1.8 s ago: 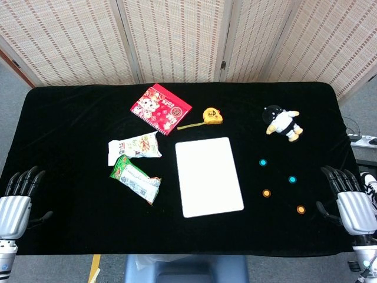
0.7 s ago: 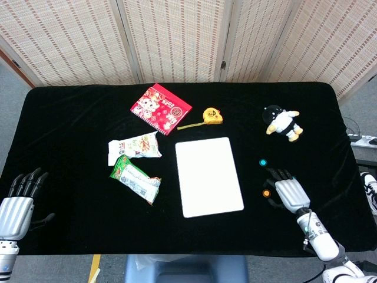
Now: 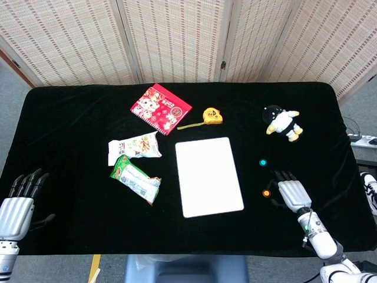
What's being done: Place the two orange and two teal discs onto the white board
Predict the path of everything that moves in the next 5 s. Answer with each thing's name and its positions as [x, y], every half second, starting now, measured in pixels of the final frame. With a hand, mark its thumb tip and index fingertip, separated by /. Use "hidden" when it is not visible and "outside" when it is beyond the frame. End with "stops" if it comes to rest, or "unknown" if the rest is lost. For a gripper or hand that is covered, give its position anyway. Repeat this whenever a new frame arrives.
orange disc: [266, 193] [266, 193] [265, 193] [248, 192] [210, 191] [207, 196] stops
left robot hand: [55, 215]/[48, 174] [54, 215]/[48, 174] [54, 215]/[47, 174] [53, 216]/[46, 174] [52, 216]/[45, 175] [51, 218]/[44, 176] [56, 215]/[50, 173] [63, 213]/[59, 171] stops
right robot hand: [272, 200]/[267, 187] [269, 198]/[266, 188] [267, 198]/[264, 189] [250, 196]/[247, 187] [213, 196]/[207, 186] [212, 200]/[201, 185] [248, 199]/[239, 175] [289, 211]/[285, 195] [305, 216]/[302, 202] [303, 215]/[300, 203] [298, 212]/[296, 202]

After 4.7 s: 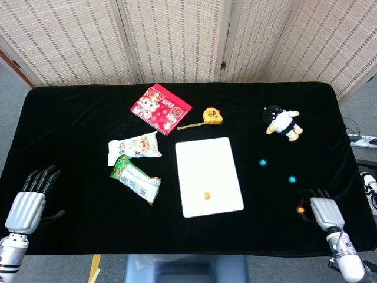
orange disc: [300, 210] [294, 205] [250, 190] [225, 194] [218, 194] stops
right robot hand: [302, 215]/[300, 205] [296, 210]/[293, 200] [253, 196]/[249, 185] [228, 199]/[223, 189] [221, 199]/[216, 189] [221, 199]/[214, 187] [243, 184]/[238, 169] [258, 174]/[255, 159] [263, 169]/[260, 157] stops

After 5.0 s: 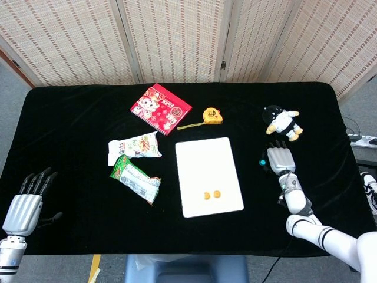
teal disc: [263, 163] [260, 163] [233, 162] [214, 166] [203, 169] stops
right robot hand: [264, 167]/[262, 157] [262, 167]/[260, 157] [235, 167]/[232, 157] [217, 170]/[212, 161] [213, 170]/[207, 155] [245, 172]/[240, 152] [284, 182]/[281, 167] [296, 186]/[293, 174] [293, 185]/[292, 174] [293, 185]/[292, 174] [290, 184]/[289, 173]

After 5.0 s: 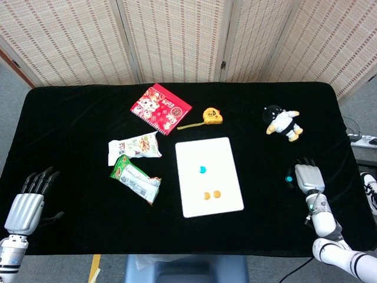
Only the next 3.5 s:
teal disc: [289, 179] [253, 167] [220, 168] [213, 168] stops
left robot hand: [63, 213]/[59, 172] [62, 213]/[58, 173] [61, 214]/[56, 173] [61, 214]/[55, 173] [61, 214]/[55, 173] [62, 209]/[56, 168] [61, 206]/[53, 165] [60, 205]/[51, 164]
right robot hand: [290, 184]/[289, 173] [255, 172]/[252, 162] [222, 173]/[217, 163] [215, 173]/[211, 163] [215, 173]/[207, 154] [237, 162]/[232, 139] [279, 182]/[279, 152] [304, 194]/[307, 159]

